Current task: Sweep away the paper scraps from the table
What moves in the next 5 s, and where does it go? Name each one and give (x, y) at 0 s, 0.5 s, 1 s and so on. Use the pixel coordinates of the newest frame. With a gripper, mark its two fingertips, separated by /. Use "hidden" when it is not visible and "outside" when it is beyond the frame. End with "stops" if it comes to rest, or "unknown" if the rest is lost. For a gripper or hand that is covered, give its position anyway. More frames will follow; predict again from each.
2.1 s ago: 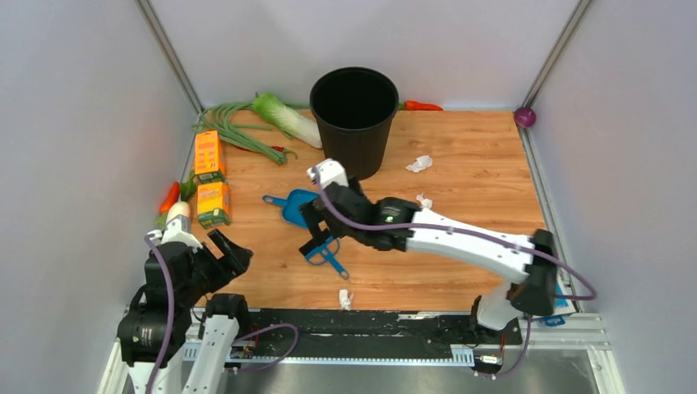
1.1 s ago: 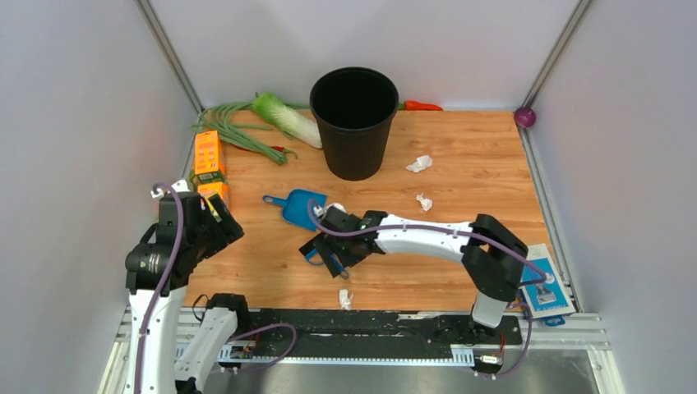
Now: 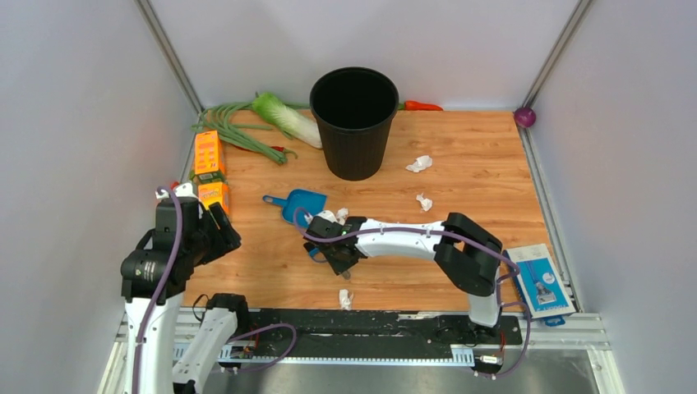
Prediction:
blue hand brush: (326, 253) (301, 215) (296, 188) (296, 190) (285, 177) (262, 146) (238, 111) (234, 99) (239, 98) (261, 99) (302, 100)
robot's left gripper: (218, 246)/(240, 236) (240, 233)/(260, 223) (269, 200)/(280, 191) (278, 188)/(278, 188) (278, 185)/(278, 184) (243, 161)/(243, 160) (215, 119)/(214, 118) (215, 115)/(214, 114) (221, 115)/(220, 114) stops
robot's right gripper: (340, 269)/(344, 266) (318, 236)/(323, 234) (310, 217)/(315, 214) (311, 217)/(315, 214) (315, 182)/(342, 181) (352, 108)/(354, 132) (310, 102)/(312, 119) (290, 93)/(291, 105) (277, 97)/(280, 106) (276, 97)/(277, 101) (273, 105)/(273, 106)

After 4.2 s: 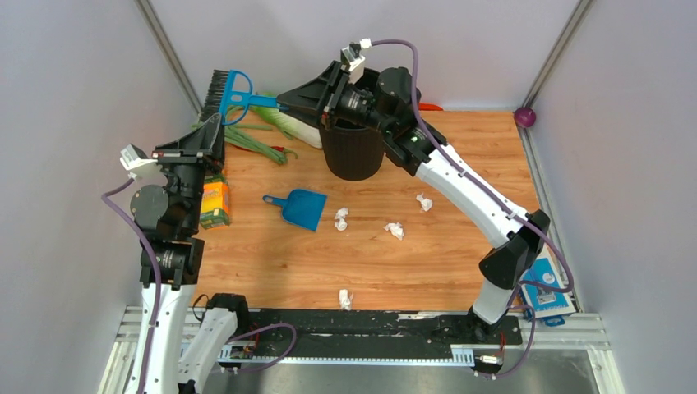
blue hand brush: (241, 98) (281, 99) (322, 101) (363, 105) (388, 159) (396, 172) (403, 178) (407, 178) (410, 177) (414, 178) (421, 191)
robot's left gripper: (221, 115)/(220, 114) (221, 115)/(221, 115) (232, 132)/(222, 115) (230, 161)/(243, 146) (245, 200)/(266, 193) (251, 227)/(265, 210) (258, 196)/(264, 180) (261, 206)/(267, 190) (267, 209)/(272, 195) (270, 203)/(270, 203) (263, 191)/(263, 191)
robot's right gripper: (278, 98)/(280, 105) (272, 102)/(273, 105) (275, 105)/(275, 106) (385, 114)/(385, 115) (405, 162)/(406, 163) (409, 175)/(410, 175) (413, 176)/(414, 177) (417, 177)/(418, 177) (420, 176)/(421, 177) (423, 175)/(424, 175) (429, 184)/(430, 185)

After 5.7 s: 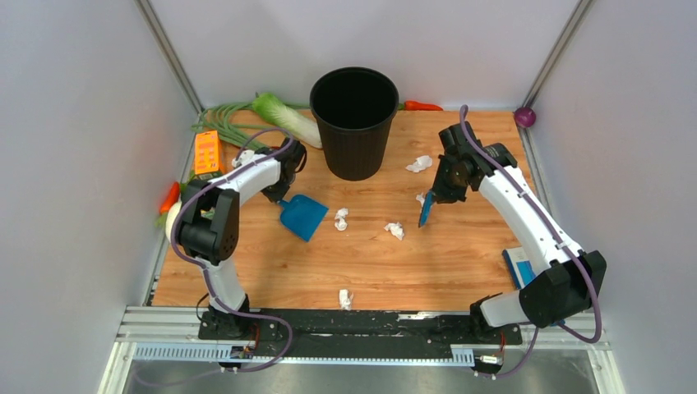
blue hand brush: (428, 206) (419, 219) (400, 215) (366, 211) (343, 213) (334, 209) (343, 201) (351, 193) (380, 197) (411, 207) (421, 208)
blue dustpan: (300, 214) (298, 211) (302, 211) (303, 212) (305, 214) (305, 216) (306, 218) (306, 220) (298, 202) (281, 165) (282, 134)
small white paper scrap: (342, 214) (342, 214) (342, 214) (341, 214) (328, 213) (313, 212) (314, 212) (315, 212) (307, 191) (290, 155) (291, 121)
small white paper scrap: (341, 225) (341, 225) (341, 225) (340, 225) (330, 228) (316, 231) (313, 232) (311, 233) (301, 213) (284, 178) (286, 148)
robot's left gripper: (271, 197)/(271, 197) (268, 197)/(268, 197) (272, 197)/(272, 197) (274, 198)/(274, 198) (276, 202)/(276, 202) (277, 205)/(277, 205) (276, 215)/(276, 215) (279, 214)/(279, 214) (272, 189)/(272, 189) (249, 152)/(249, 152) (253, 124)/(253, 124)
robot's right gripper: (434, 200)/(435, 200) (424, 215)/(425, 215) (400, 196)/(401, 196) (371, 206)/(372, 206) (339, 206)/(340, 206) (330, 201)/(332, 202) (337, 195)/(338, 195) (352, 185)/(353, 185) (397, 189)/(398, 189) (424, 200)/(425, 200) (426, 205)/(427, 205)

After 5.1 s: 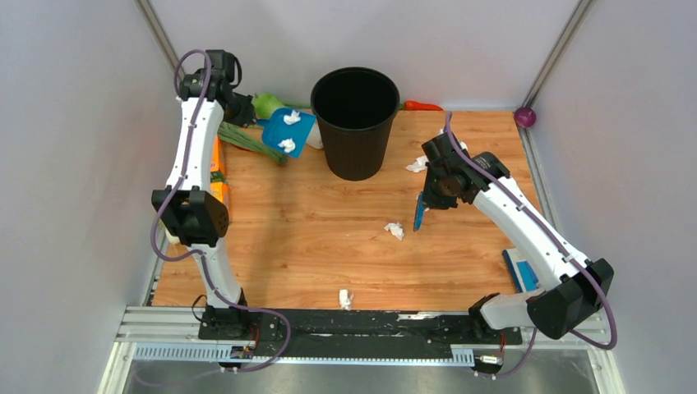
blue hand brush: (421, 208) (421, 208) (419, 212) (418, 213) (419, 217) (420, 223) (420, 219) (420, 215) (422, 202) (426, 180) (426, 186)
blue dustpan: (283, 131) (287, 108) (298, 115) (296, 110) (305, 93) (328, 82) (341, 72) (352, 63) (338, 55) (294, 57) (285, 151)
small white paper scrap: (292, 118) (284, 109) (287, 125) (287, 123) (296, 107) (318, 95) hidden hidden hidden hidden hidden
small white paper scrap: (288, 145) (292, 123) (300, 129) (301, 125) (310, 109) (333, 99) hidden hidden hidden hidden hidden
robot's left gripper: (253, 120)/(253, 120) (256, 100)/(256, 100) (267, 109)/(267, 109) (261, 103)/(261, 103) (268, 90)/(268, 90) (292, 76)/(292, 76) (313, 50)/(313, 50) (334, 19)/(334, 19) (318, 27)/(318, 27) (241, 41)/(241, 41) (245, 143)/(245, 143)
robot's right gripper: (426, 205)/(428, 205) (426, 205)/(427, 205) (425, 209)/(426, 209) (423, 208)/(425, 208) (423, 212)/(425, 212) (426, 220)/(427, 220) (428, 219)/(429, 219) (426, 213)/(427, 213) (426, 205)/(427, 205) (433, 174)/(435, 174) (430, 190)/(431, 190)

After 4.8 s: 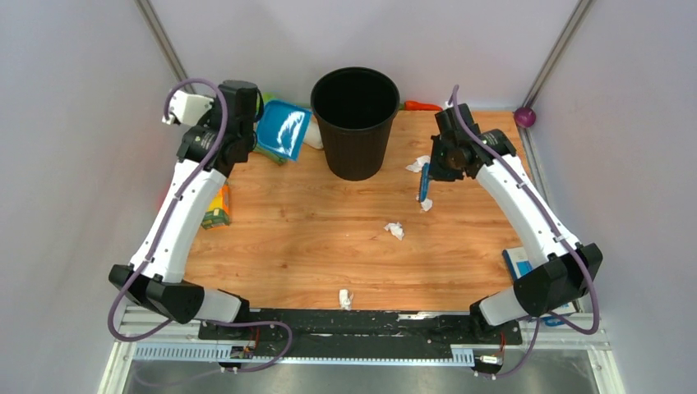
blue hand brush: (426, 178) (427, 200) (421, 216) (388, 221) (360, 215) (352, 207) (400, 201) (448, 196) (432, 200) (397, 201) (354, 208)
blue dustpan: (279, 128) (295, 190) (313, 226) (324, 227) (328, 219) (325, 217) (323, 218) (329, 216) stops
crumpled white paper scrap: (394, 230) (394, 230) (394, 230) (375, 228) (346, 220) (331, 219) (326, 220) (331, 219) (333, 217) (333, 216) (320, 215)
crumpled white paper scrap: (424, 202) (424, 202) (424, 202) (424, 202) (424, 202) (424, 202) (424, 202) (423, 202) (420, 202) (383, 212) (336, 224)
robot's left gripper: (237, 111)/(237, 111) (260, 174)/(260, 174) (285, 210)/(285, 210) (298, 210)/(298, 210) (305, 198)/(305, 198) (301, 196)/(301, 196) (296, 193)/(296, 193) (305, 193)/(305, 193) stops
robot's right gripper: (432, 177)/(433, 177) (433, 197)/(434, 197) (425, 211)/(426, 211) (388, 211)/(389, 211) (362, 206)/(363, 206) (357, 202)/(358, 202) (398, 201)/(399, 202) (449, 190)/(450, 190) (428, 191)/(429, 191) (400, 193)/(401, 193) (360, 195)/(361, 195)

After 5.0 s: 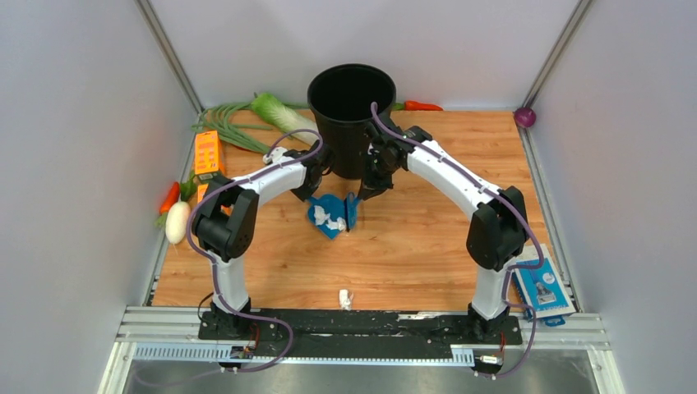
blue hand brush: (354, 208) (353, 210) (360, 212) (384, 209) (396, 212) (399, 215) stops
blue dustpan: (329, 214) (327, 215) (324, 220) (321, 223) (320, 224) (320, 224) (320, 224) (320, 224) (321, 225) (318, 222) (302, 198)
crumpled white paper scrap: (320, 216) (323, 213) (320, 216) (316, 219) (315, 220) (315, 220) (315, 220) (315, 220) (316, 220) (314, 216) (297, 193)
crumpled white paper scrap: (337, 224) (331, 225) (326, 229) (318, 234) (316, 235) (316, 235) (316, 235) (316, 235) (317, 236) (315, 233) (299, 210)
robot's left gripper: (302, 193)/(302, 193) (302, 195)/(302, 195) (300, 203)/(300, 203) (285, 198)/(285, 198) (286, 188)/(289, 186) (284, 184)/(296, 178) (285, 196)/(297, 187) (292, 198)/(304, 189) (299, 200)/(302, 198) (298, 199)/(298, 199) (280, 182)/(280, 182)
robot's right gripper: (362, 197)/(362, 197) (358, 194)/(359, 194) (366, 199)/(367, 199) (392, 202)/(393, 202) (405, 207)/(406, 208) (408, 210)/(409, 211) (409, 212)/(410, 212) (407, 210)/(408, 211) (409, 208)/(410, 208) stops

